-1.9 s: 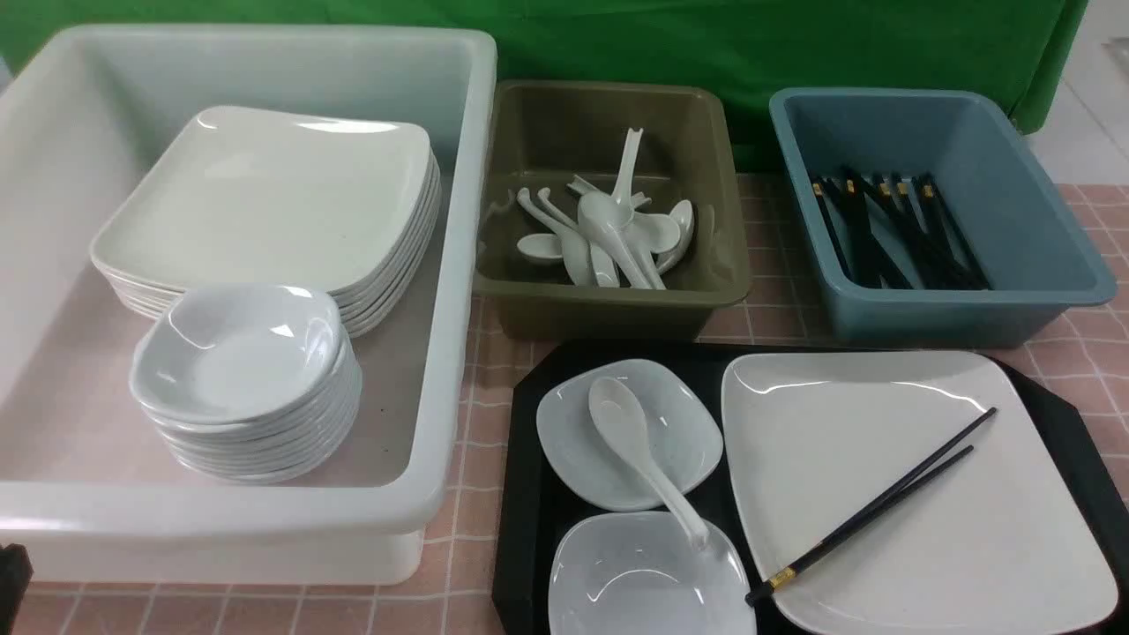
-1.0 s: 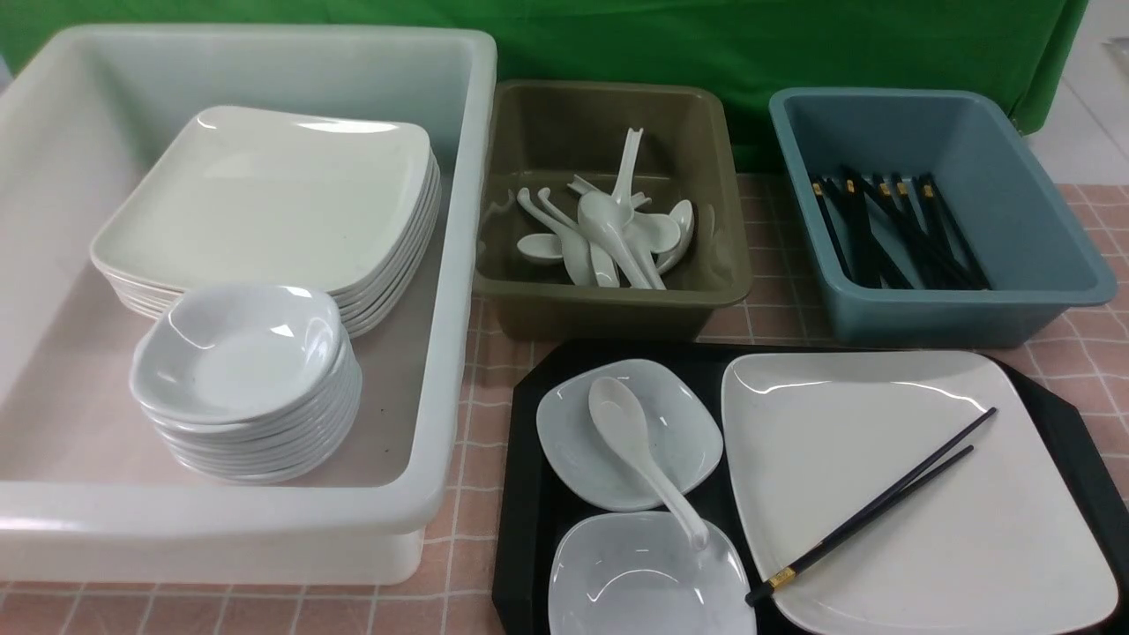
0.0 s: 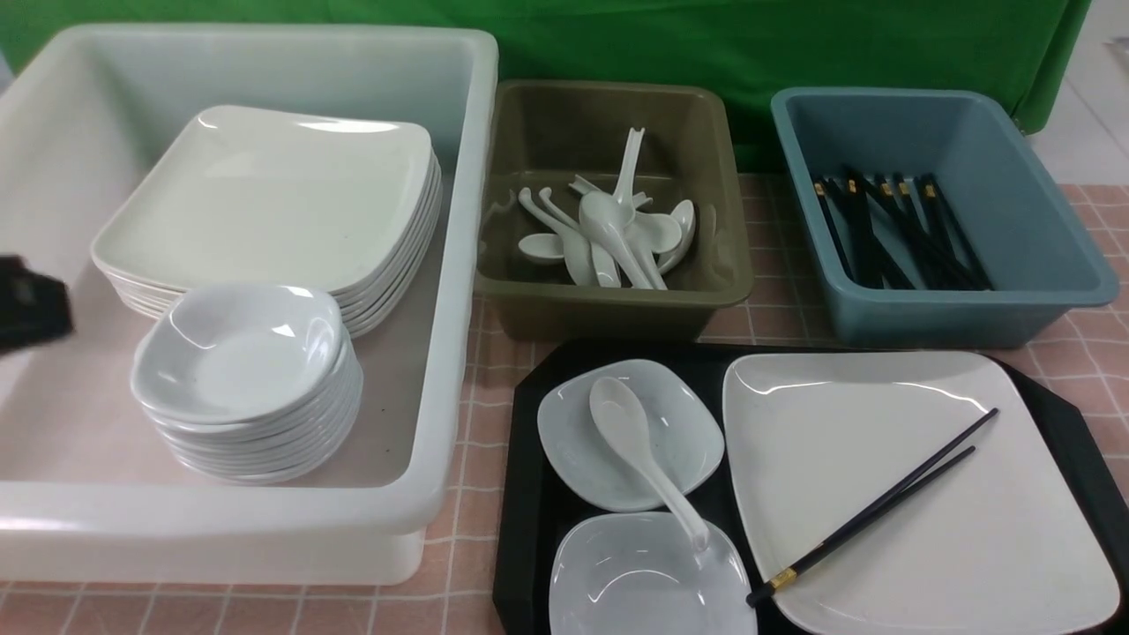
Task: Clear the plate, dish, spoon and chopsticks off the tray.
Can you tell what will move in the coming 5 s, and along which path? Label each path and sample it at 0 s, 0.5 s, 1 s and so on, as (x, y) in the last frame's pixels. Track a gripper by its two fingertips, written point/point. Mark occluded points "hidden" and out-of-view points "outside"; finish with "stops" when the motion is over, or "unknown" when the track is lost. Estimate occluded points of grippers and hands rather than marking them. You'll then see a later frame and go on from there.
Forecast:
black chopsticks: (871, 508) (871, 508) (871, 508) (870, 507) (864, 504) (901, 497) (944, 489) (948, 471) (998, 314) (989, 152) (951, 130)
robot's left gripper: (19, 280)/(26, 279) (338, 425)/(338, 426) (621, 452)/(621, 452) (647, 459)/(647, 460) (647, 459)/(647, 460) (647, 459)/(647, 460) (671, 457)/(672, 458) (695, 457)/(696, 458) (759, 279)/(761, 279) (824, 149)/(825, 150) (808, 225)/(809, 225)
robot's right gripper: outside (1086, 564)/(1091, 563) (862, 488)/(932, 511) (806, 523)/(885, 561) (829, 546)/(855, 558) (884, 557)/(898, 561) (951, 559)/(968, 563) (944, 583)/(960, 585) (986, 387)/(1000, 391) (975, 173)/(986, 178) (927, 174)/(938, 180)

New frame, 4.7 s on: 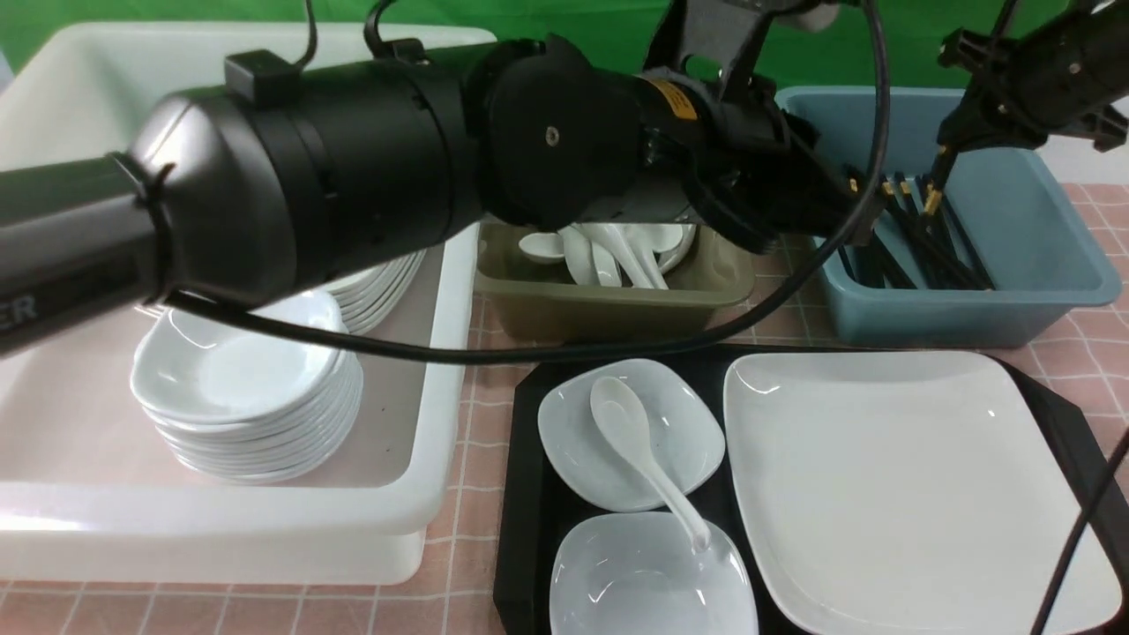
black chopsticks: (974, 92) (932, 163) (893, 229) stops
white soup spoon: (642, 455) (642, 455) (642, 455) (642, 455) (640, 457) (641, 446) (670, 306) (654, 110) (573, 211) hidden hidden
robot's left gripper: (822, 172)/(824, 173) (789, 292)/(790, 292) (694, 457)/(695, 458) (652, 437)/(694, 446) (620, 458)/(678, 463) (634, 476)/(650, 478) (676, 314)/(694, 315) (657, 89)/(672, 87) (584, 141)/(630, 138) (601, 253)/(605, 255) (614, 491)/(627, 501)
robot's right gripper: (946, 137)/(956, 142) (909, 203)/(941, 218) (1027, 103)/(1031, 103) (1093, 345)/(1097, 344) (1118, 361)/(1122, 359) (1118, 361)/(1122, 359) (1068, 346)/(1071, 343) (1064, 85)/(1069, 83) (1037, 106)/(1042, 104) (1000, 244)/(1004, 241) (1051, 404)/(1054, 401)

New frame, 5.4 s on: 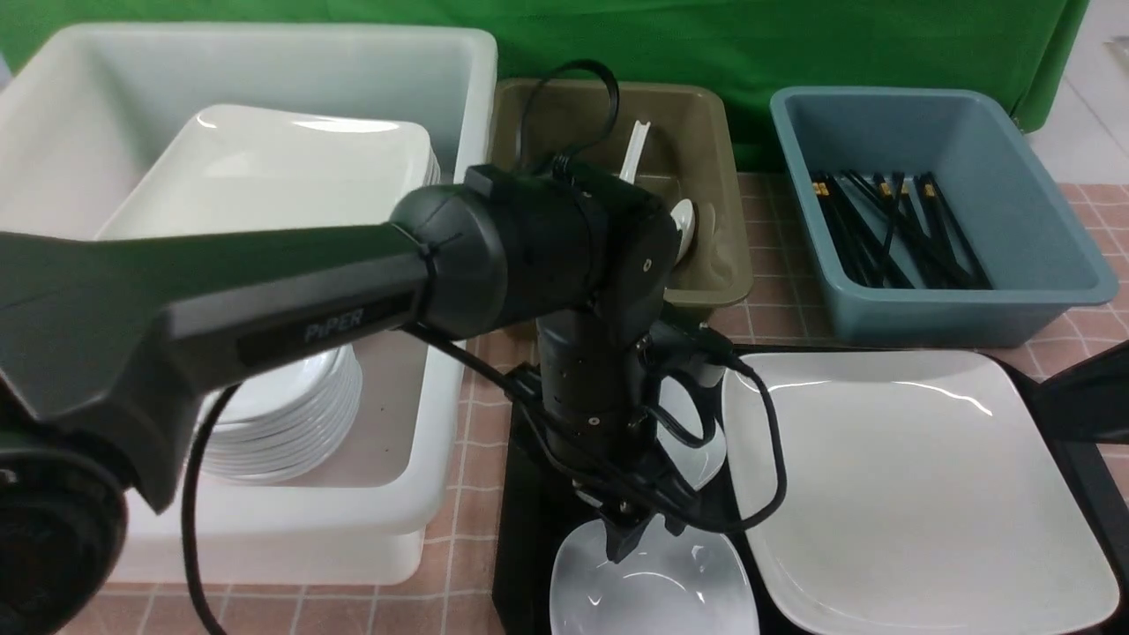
small white dish: (651, 587) (651, 587) (658, 594) (661, 554) (480, 201) (205, 265) (229, 324) (238, 347) stops
small white dish: (630, 434) (630, 434) (630, 434) (635, 429) (635, 429) (635, 429) (635, 429) (635, 429) (635, 429) (630, 424) (617, 413)
robot's left gripper: (576, 491)/(628, 536) (574, 530)/(624, 572) (581, 563)/(600, 578) (612, 483)/(615, 486) (380, 159)/(384, 159) (116, 273)/(120, 271) (104, 350)/(146, 329) (295, 195)/(312, 196) (631, 427)/(659, 472) (645, 451)/(678, 514) (665, 473)/(671, 481)
robot's right gripper: (1055, 406)/(1058, 402) (1056, 406)/(1058, 403) (1056, 406)/(1058, 403) (1073, 403)/(1076, 399) (949, 332)/(950, 326) (713, 340)/(715, 334) (725, 321)/(727, 315) (996, 255)/(1000, 251) (1102, 372)/(1106, 369) (1108, 373)/(1112, 369) (1116, 370)/(1120, 366)

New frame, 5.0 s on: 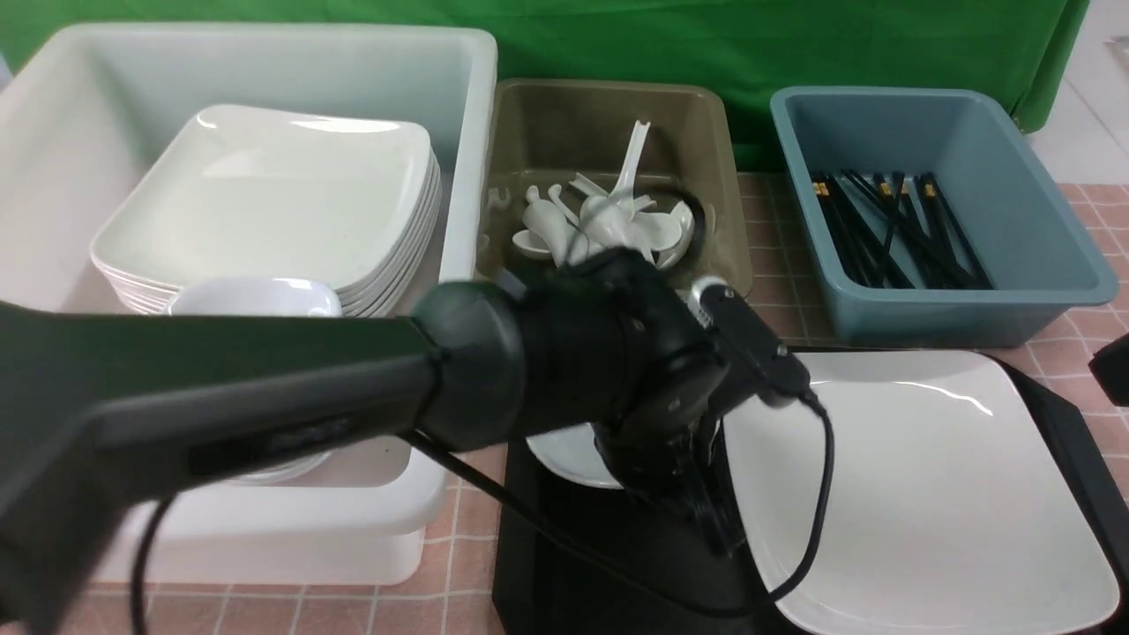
small white dish: (617, 413) (496, 205) (191, 261) (240, 335) stops
white square plate: (914, 492) (914, 492) (914, 492) (914, 492) (914, 492) (914, 492) (916, 494) (915, 494) (903, 484) (868, 444) (754, 301)
robot's left gripper: (665, 473)/(671, 481) (544, 201)/(547, 203) (261, 218)/(265, 219) (273, 277)/(331, 298) (566, 184)/(600, 185) (725, 335)/(759, 341) (715, 373)/(780, 387) (754, 391)/(776, 395) (775, 368)/(783, 370) (786, 270)/(788, 271) (750, 124)/(753, 125)
robot's right gripper: (1116, 370)/(1120, 366) (998, 271)/(1000, 266) (696, 241)/(699, 236) (724, 212)/(726, 208) (1077, 168)/(1082, 163) (1120, 354)/(1123, 351) outside outside outside outside outside

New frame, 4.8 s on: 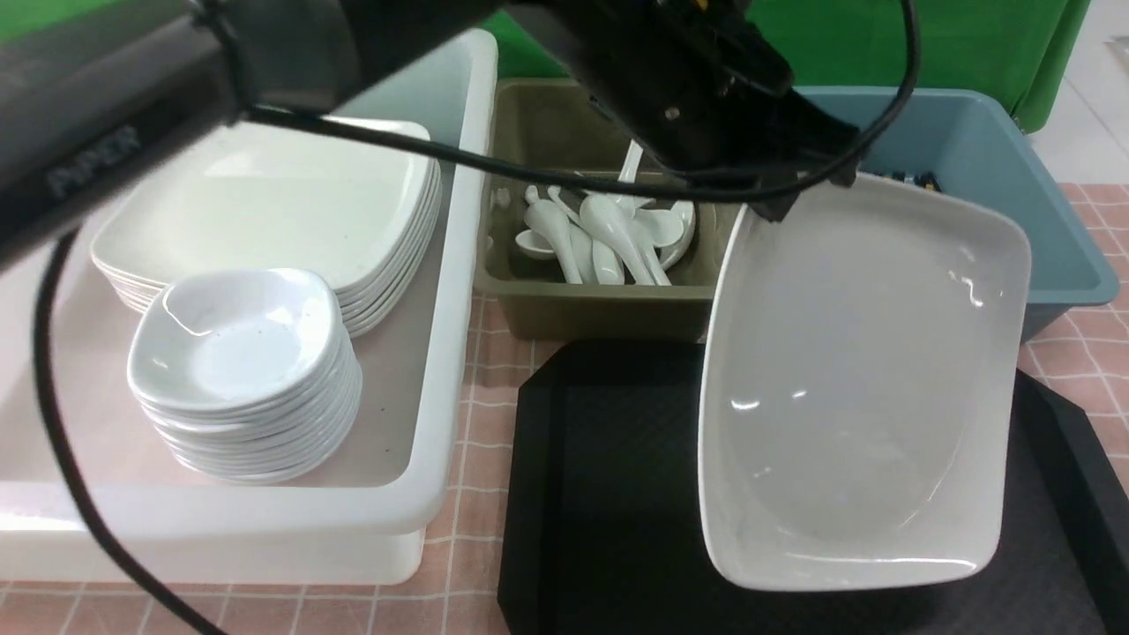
white square plate: (861, 383) (594, 177) (288, 28) (185, 104) (228, 129) (253, 165) (266, 191) stops
robot's left gripper: (780, 189)/(783, 190) outside outside (1, 44)/(5, 41) (55, 96)/(58, 93) (91, 180)/(110, 167) (68, 189)/(127, 161) outside (86, 80)/(86, 80) (80, 390)/(82, 390) (38, 376)/(40, 377)
robot's right gripper: outside outside (904, 40)/(906, 37) (686, 112)/(690, 110) (675, 104)/(679, 102) (676, 107)/(679, 105) (683, 52)/(687, 50) outside outside outside outside

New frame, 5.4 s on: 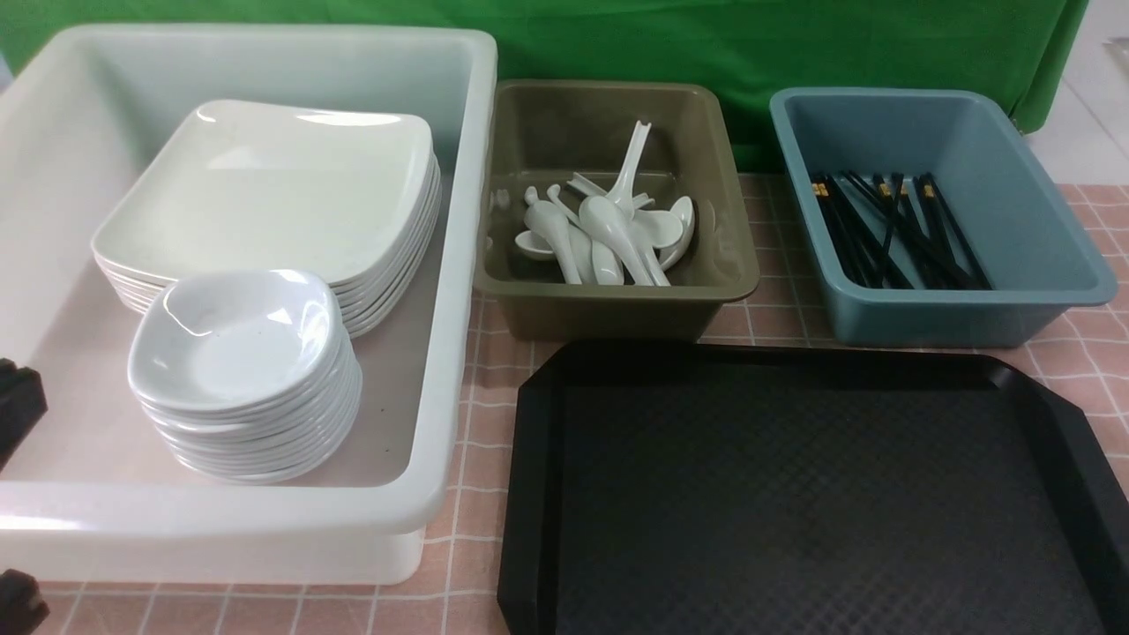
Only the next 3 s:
robot's left gripper: (18, 379)/(21, 380) outside/(1, 532) (10, 551)/(13, 551) stops

